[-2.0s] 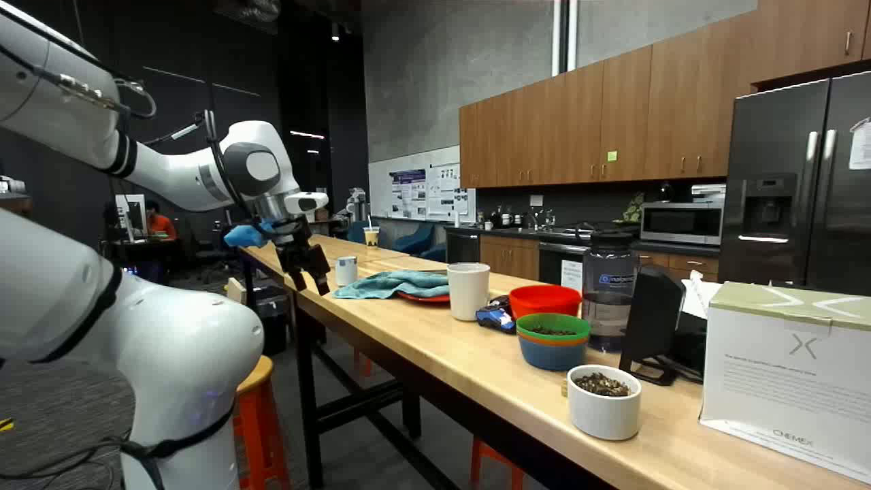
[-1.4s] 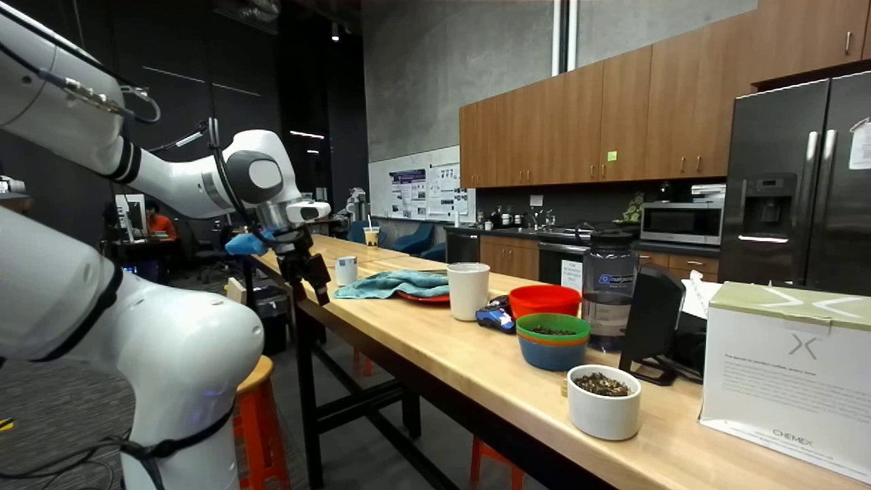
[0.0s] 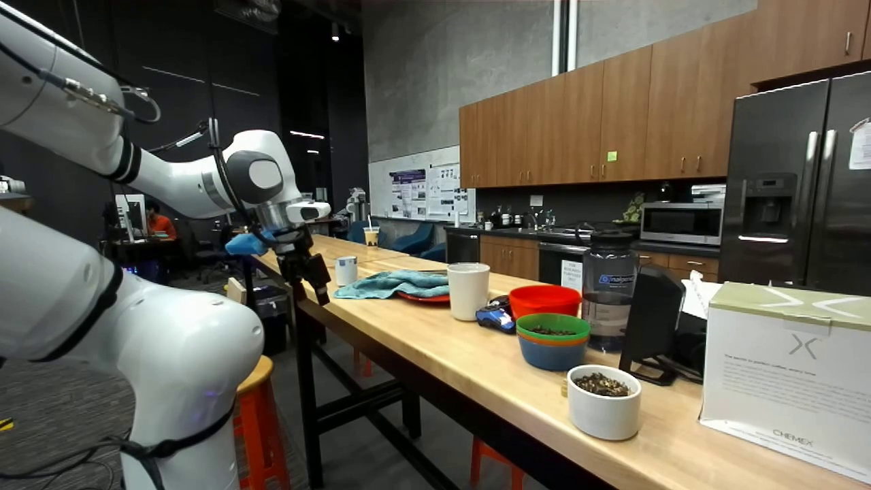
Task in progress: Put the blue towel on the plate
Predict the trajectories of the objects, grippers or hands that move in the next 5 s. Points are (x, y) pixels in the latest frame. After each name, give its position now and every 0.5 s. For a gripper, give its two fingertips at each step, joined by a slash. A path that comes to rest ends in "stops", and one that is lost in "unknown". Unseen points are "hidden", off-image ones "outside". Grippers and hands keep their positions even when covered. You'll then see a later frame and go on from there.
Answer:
gripper: (326, 304)/(305, 300) (326, 304)/(305, 300) (326, 304)/(305, 300) (326, 298)/(305, 295) (341, 284)/(317, 283) (346, 277)/(318, 278) (356, 258)/(327, 260) (340, 264)/(310, 266) (326, 270)/(295, 273) stops

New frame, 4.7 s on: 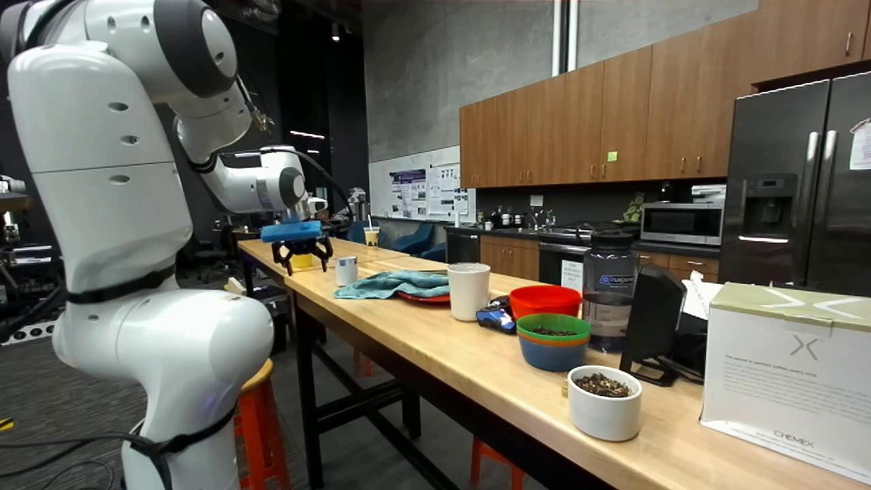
gripper: (325, 270)/(294, 274) (325, 270)/(294, 274) (336, 266)/(306, 273) (343, 270)/(314, 277) (349, 280)/(322, 292) (353, 282)/(326, 295) (349, 286)/(323, 298) (353, 279)/(328, 292) stops

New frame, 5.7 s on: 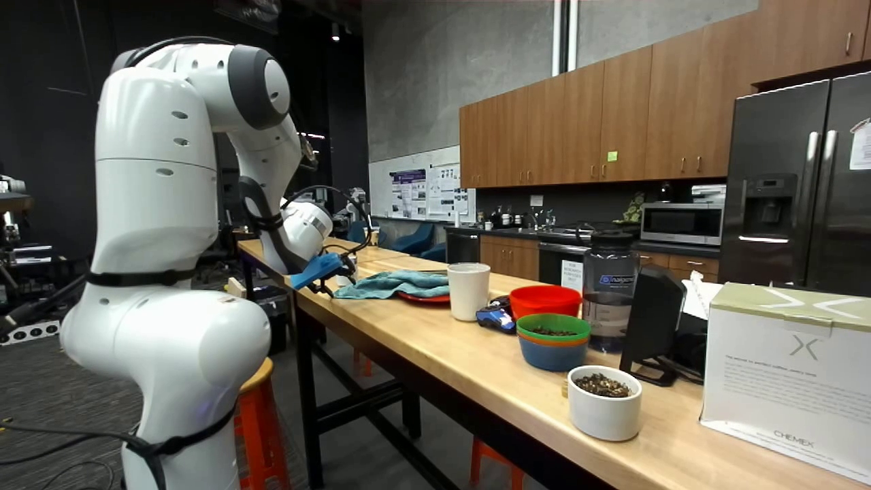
blue towel: (396, 284) (396, 284) (396, 284) (402, 284) (407, 284) (409, 279) (413, 280) stops
gripper: (355, 282)/(334, 294) (344, 290)/(338, 293) (342, 293)/(341, 293) (360, 285)/(360, 285) (384, 276)/(383, 277) (408, 257)/(408, 258) (438, 239)/(438, 240) (460, 248)/(460, 249) (464, 273)/(463, 274) (463, 273)/(456, 279) (450, 226)/(434, 243)

